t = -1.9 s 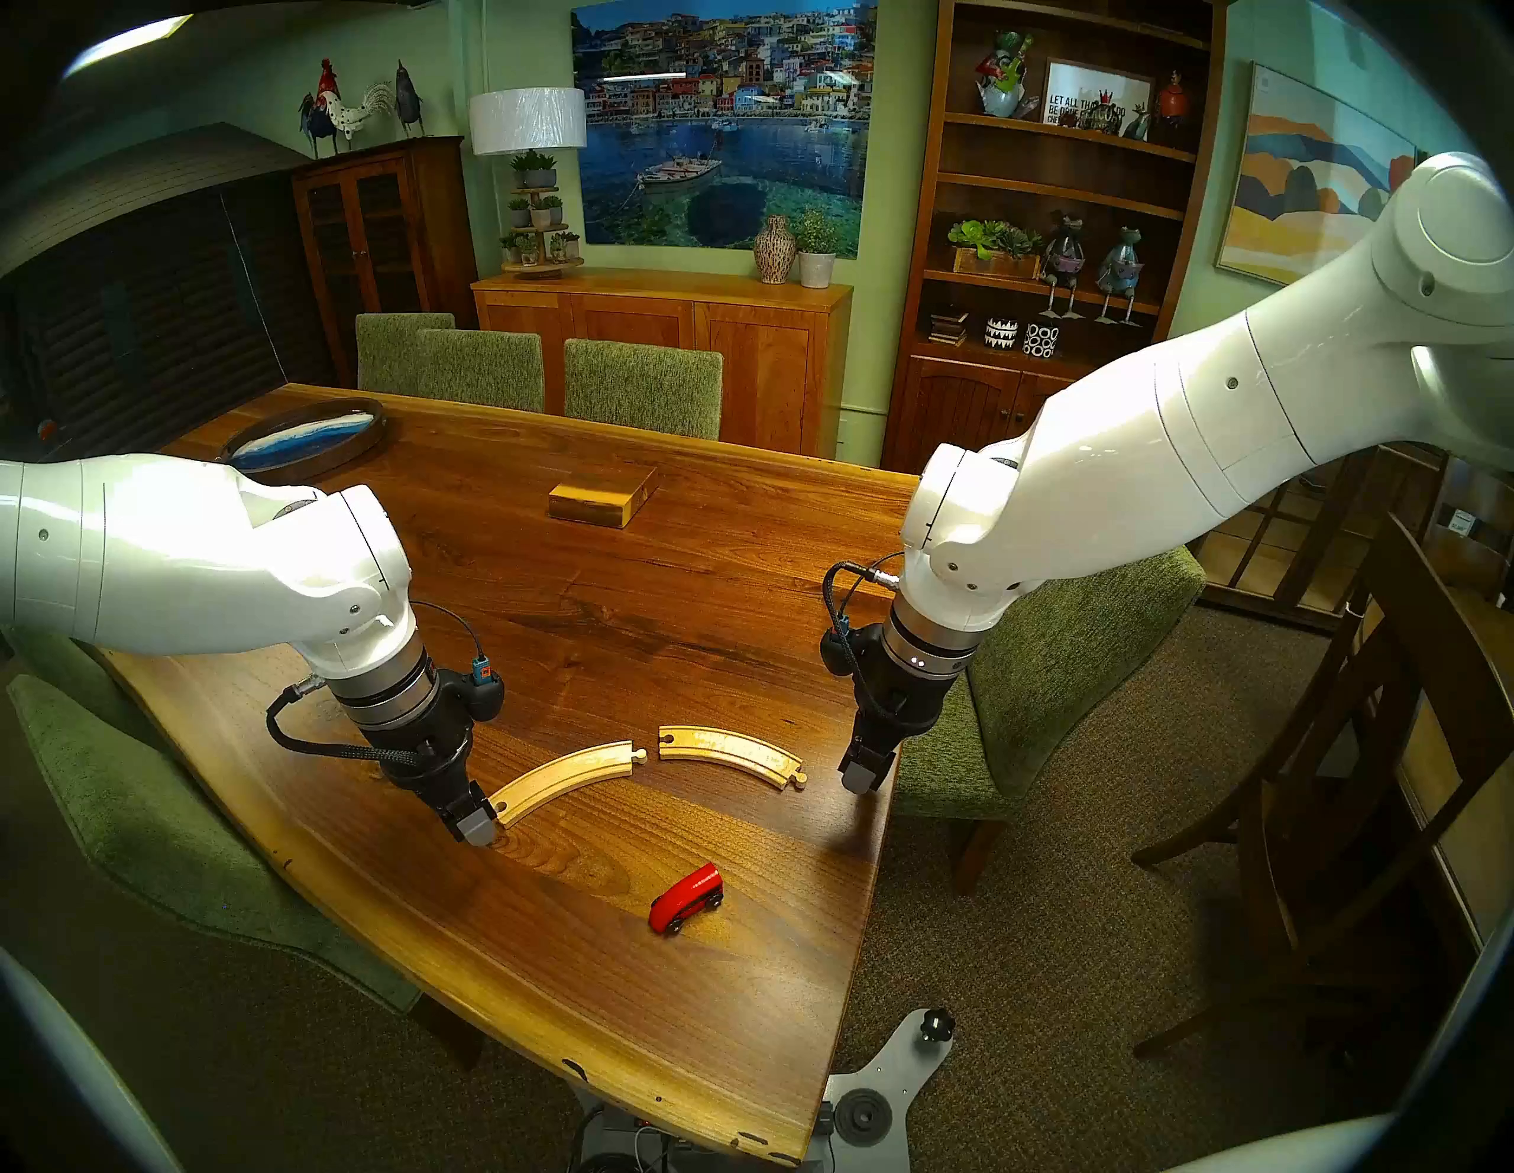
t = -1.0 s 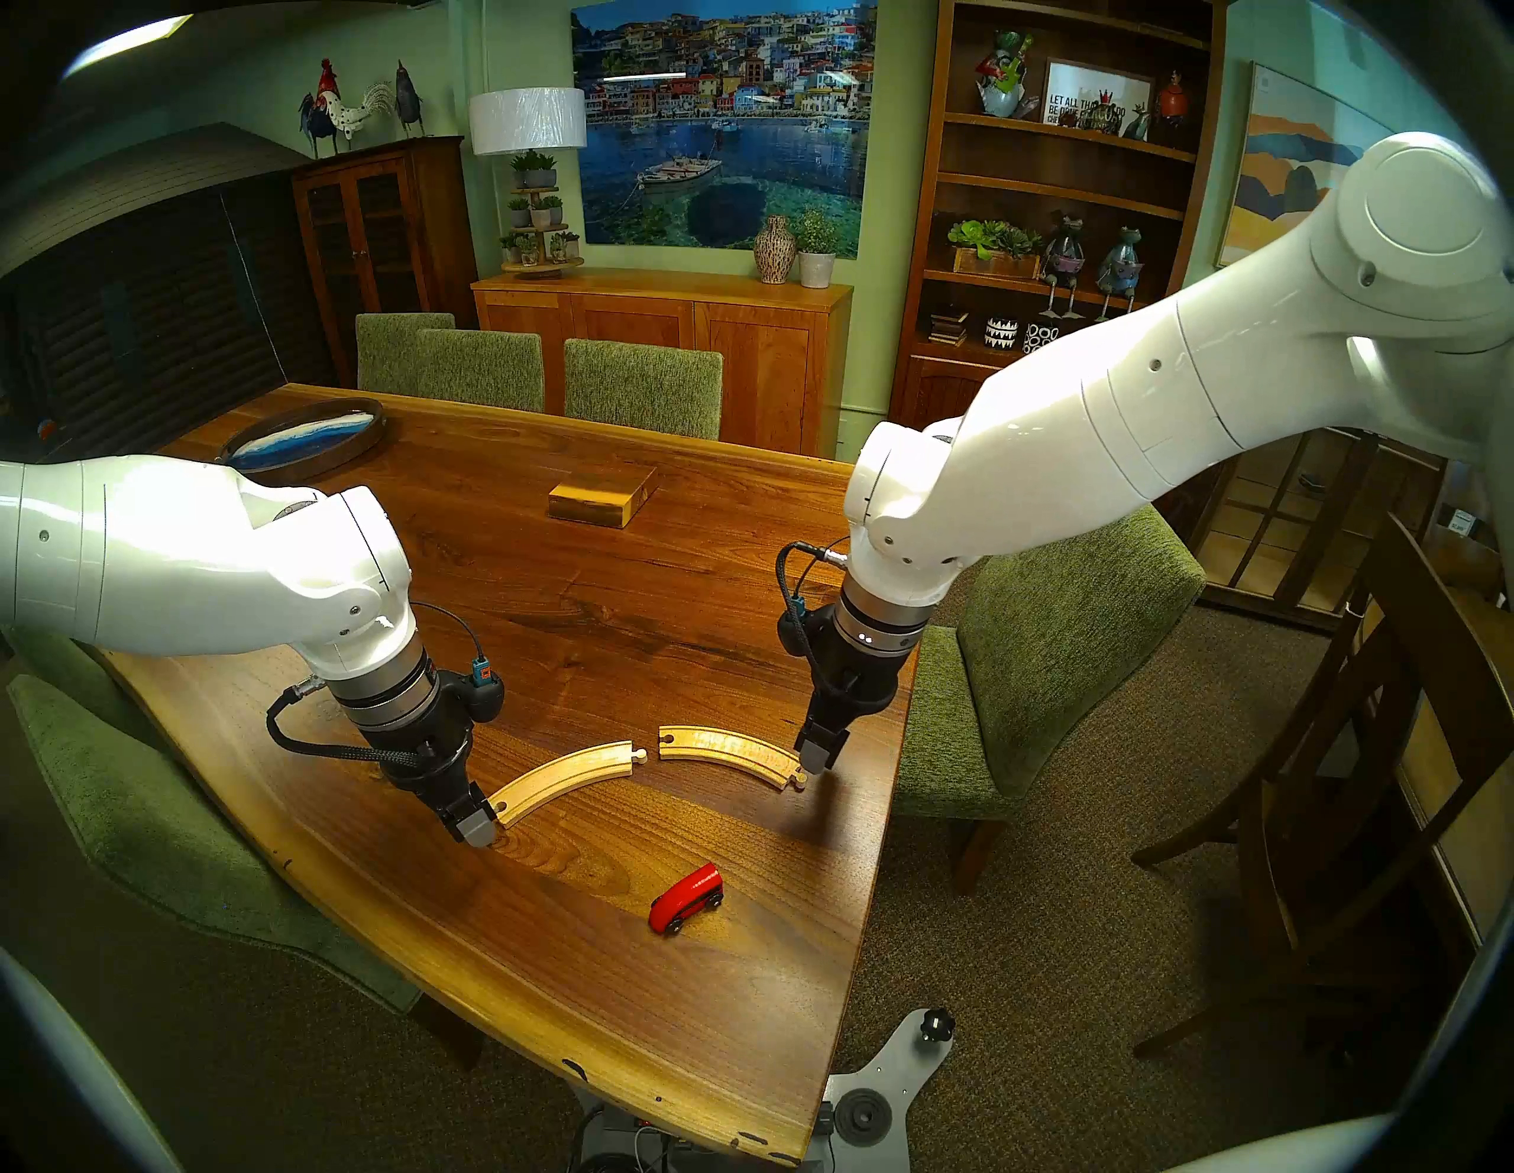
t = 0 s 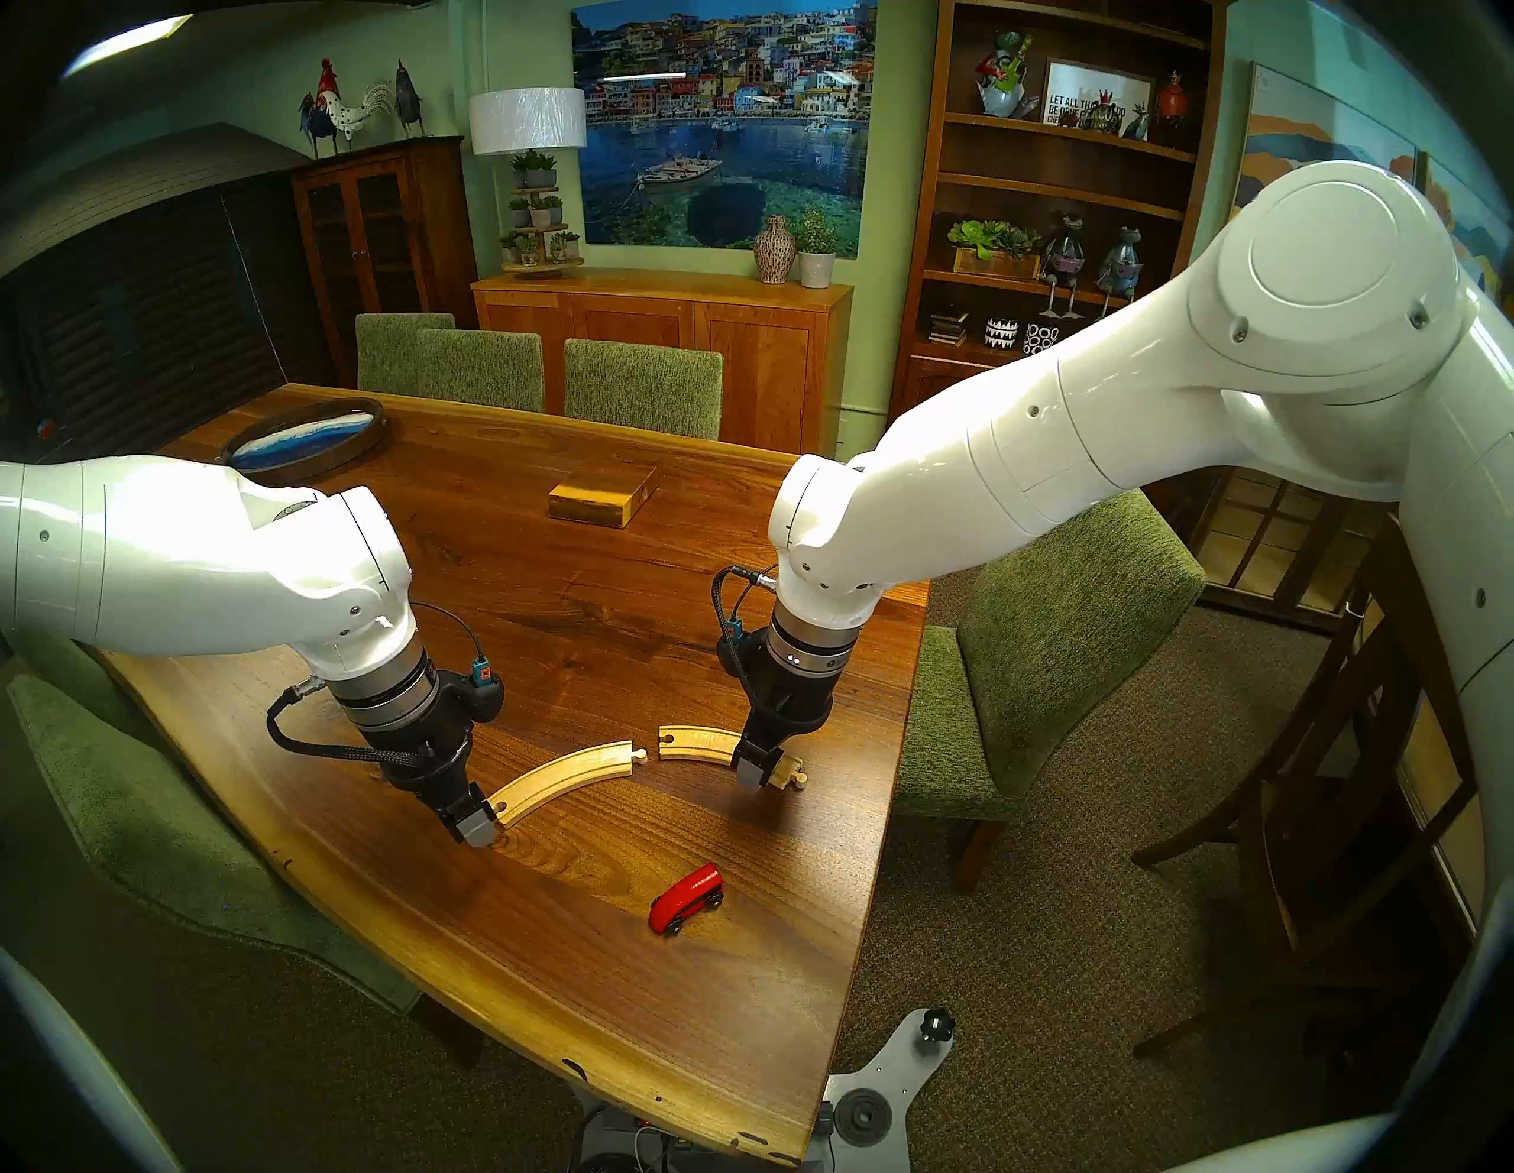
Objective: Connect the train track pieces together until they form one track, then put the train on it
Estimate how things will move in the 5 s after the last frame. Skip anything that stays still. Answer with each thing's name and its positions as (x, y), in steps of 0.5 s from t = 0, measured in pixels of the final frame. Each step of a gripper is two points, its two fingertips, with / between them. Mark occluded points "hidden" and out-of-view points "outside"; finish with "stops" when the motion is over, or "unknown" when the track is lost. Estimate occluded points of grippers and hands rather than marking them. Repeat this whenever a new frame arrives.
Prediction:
robot's left gripper: (442, 768)/(473, 818) (442, 768)/(473, 819) (442, 768)/(473, 819) (441, 769)/(473, 819) (441, 769)/(473, 819) (441, 769)/(473, 819) (441, 769)/(473, 819) (441, 769)/(473, 819) (451, 755)/(484, 804) (469, 739)/(503, 788) (485, 750)/(518, 802)
robot's right gripper: (793, 715)/(760, 765) (800, 716)/(766, 767) (812, 718)/(780, 769) (813, 719)/(781, 769) (809, 720)/(783, 756) (800, 726)/(784, 747) stops

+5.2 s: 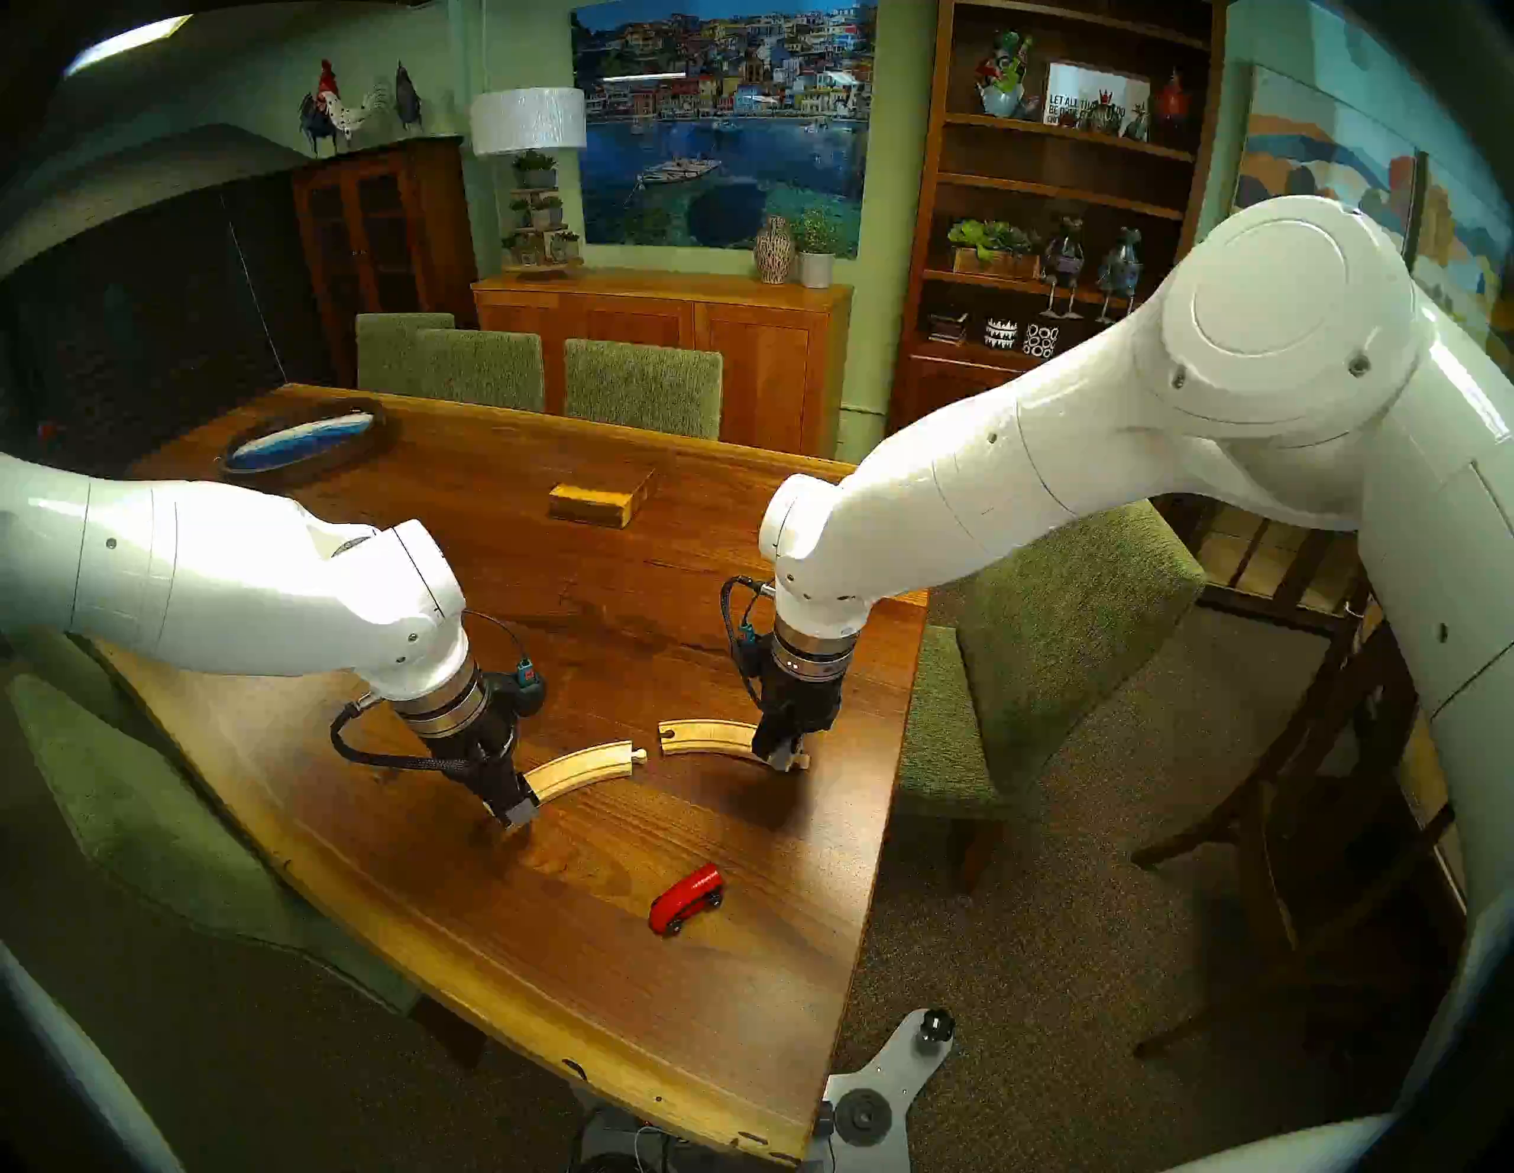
curved wooden track piece: (565, 773) (567, 769) (569, 765) (573, 758) (578, 749) stops
robot's left gripper: (484, 750)/(517, 801) (508, 762)/(519, 780) (509, 763)/(518, 775) (515, 760)/(524, 771) (517, 750)/(526, 762) (521, 745)/(529, 756) (528, 742)/(536, 753) stops

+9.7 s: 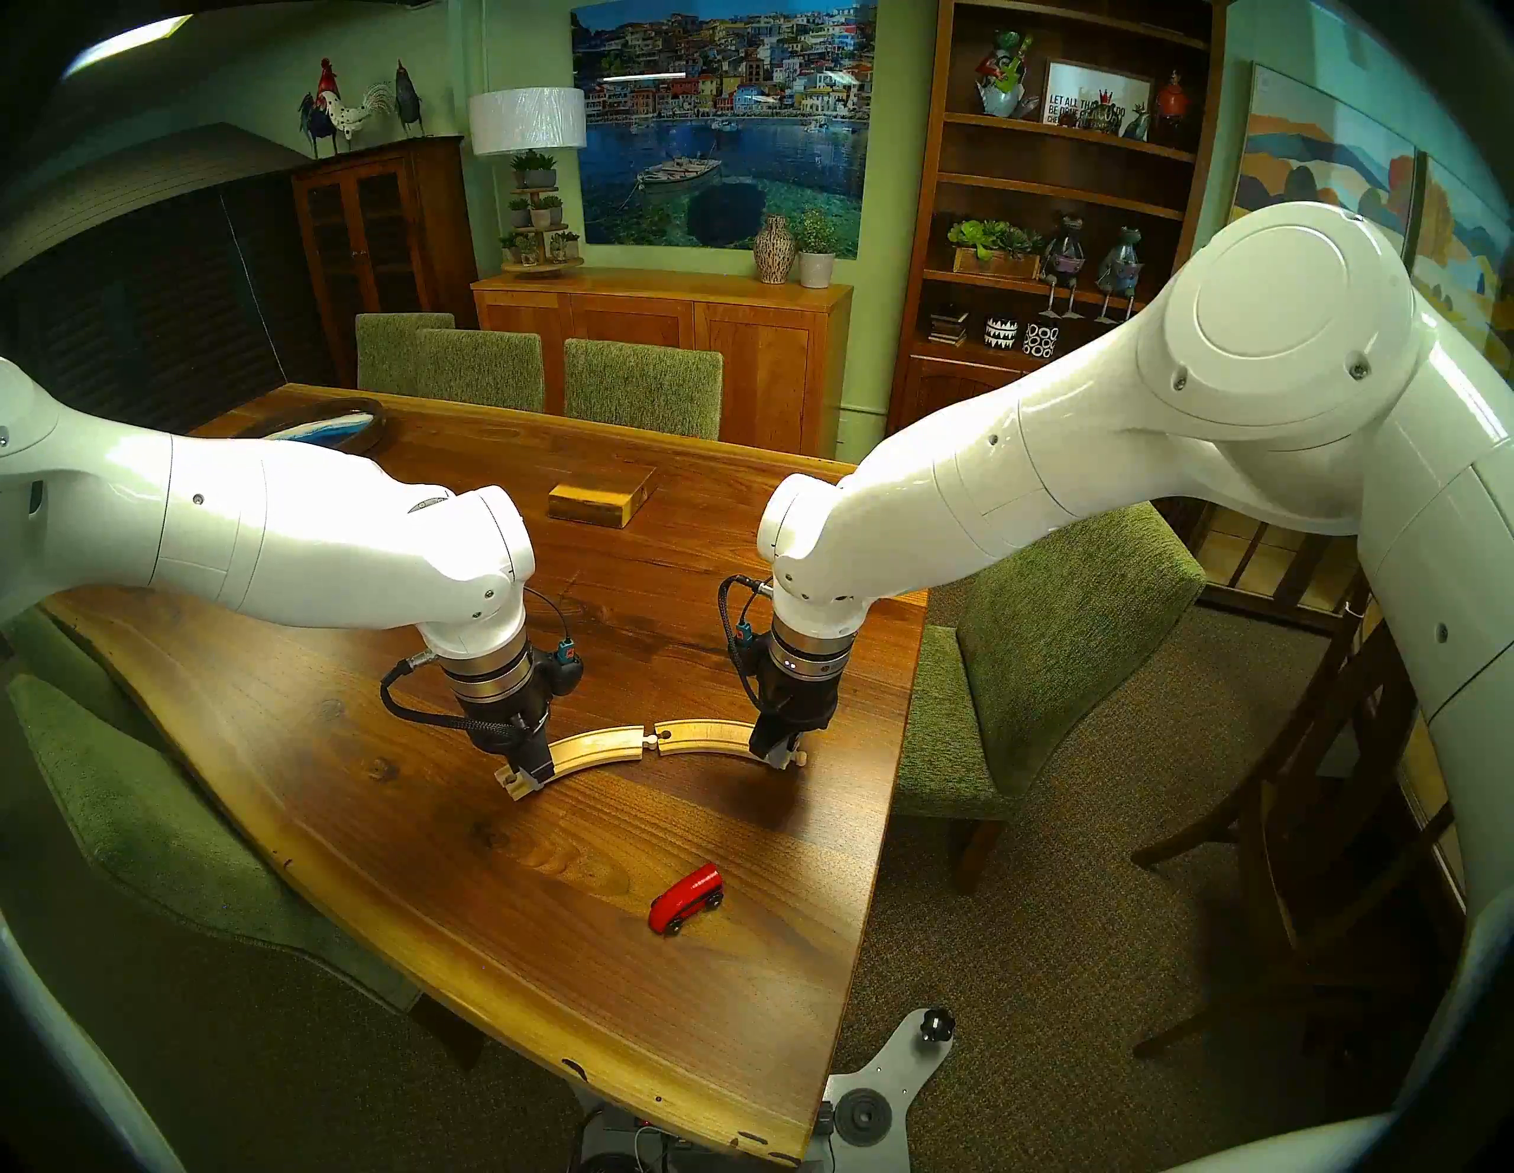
curved wooden track piece: (575, 752) (576, 745) (582, 726) (580, 714) (595, 714) (591, 718) (593, 723) (596, 731) stops
robot's left gripper: (521, 750)/(527, 759) (522, 738)/(529, 747) (519, 710)/(527, 720) (515, 700)/(522, 709) (538, 703)/(545, 712) (534, 708)/(541, 717) (535, 713)/(542, 723) (534, 717)/(541, 727) stops

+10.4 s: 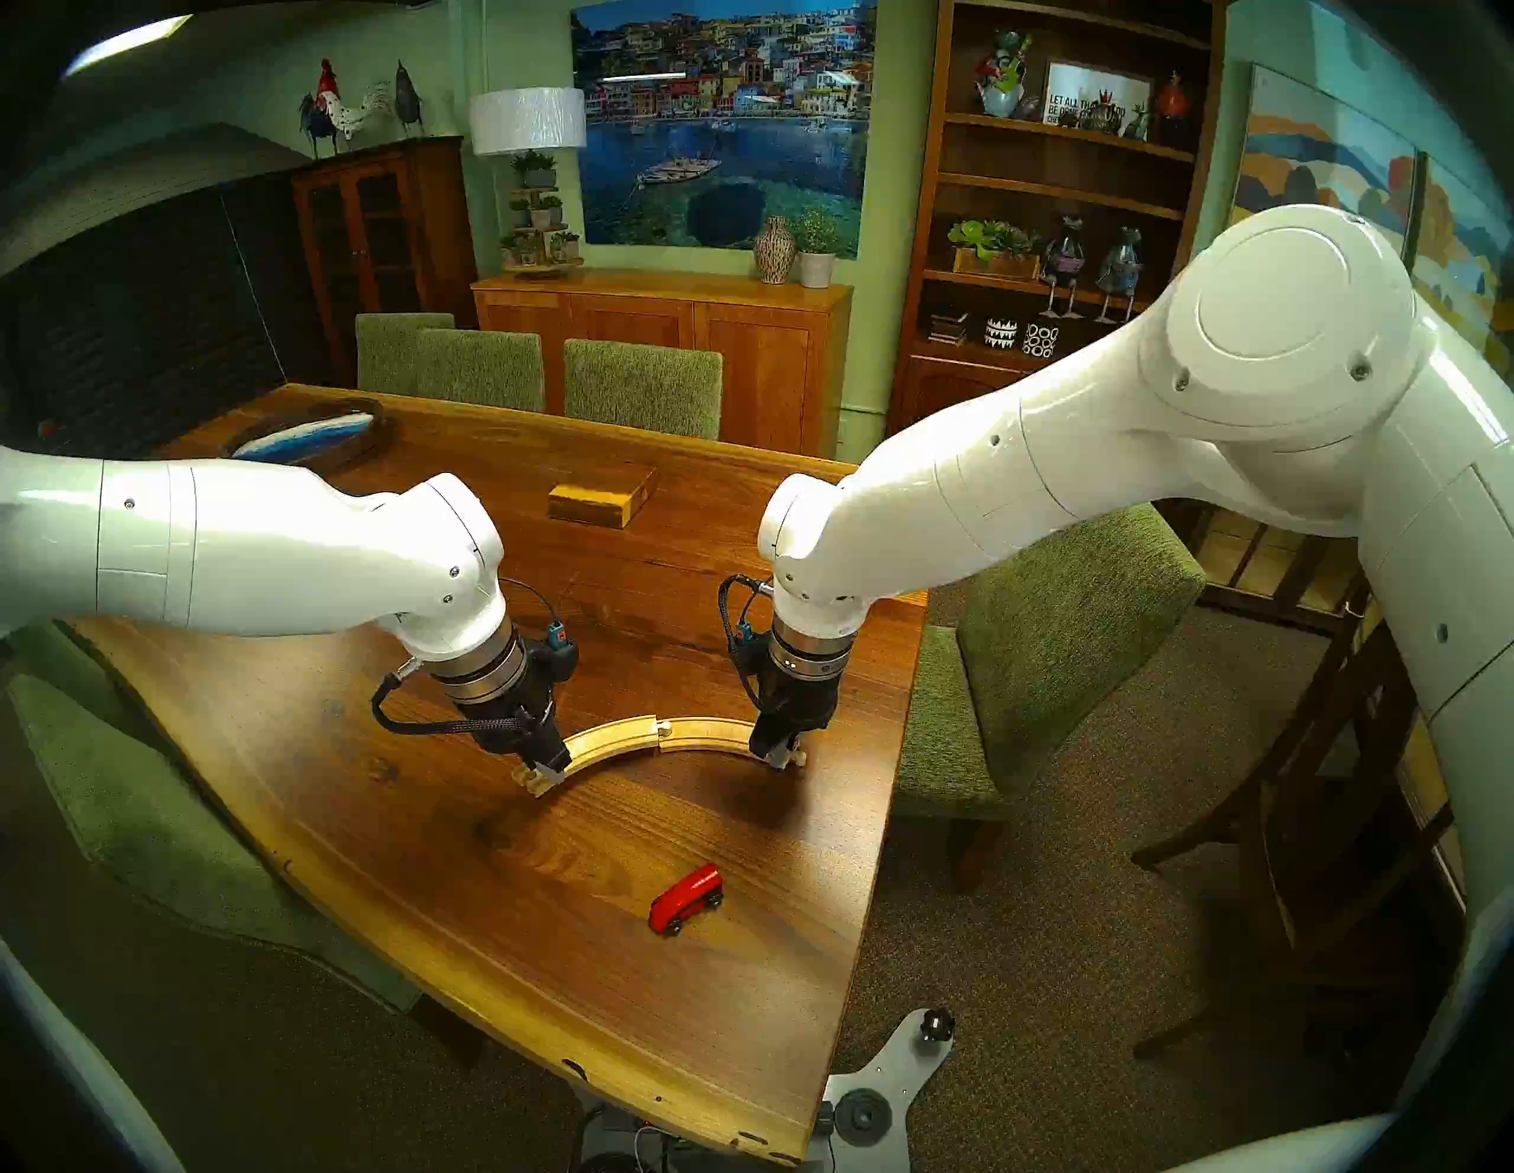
robot's left gripper: (534, 746)/(542, 754) (536, 749)/(544, 757) (531, 748)/(555, 771) (518, 740)/(562, 781) stops
robot's right gripper: (793, 729)/(786, 738) (793, 729)/(786, 738) (792, 729)/(786, 738) (792, 729)/(786, 738) (792, 729)/(786, 738) (797, 723)/(781, 744) (808, 718)/(773, 766) (812, 722)/(778, 775) (798, 715)/(768, 777) (760, 721)/(735, 792) (739, 756)/(718, 836)

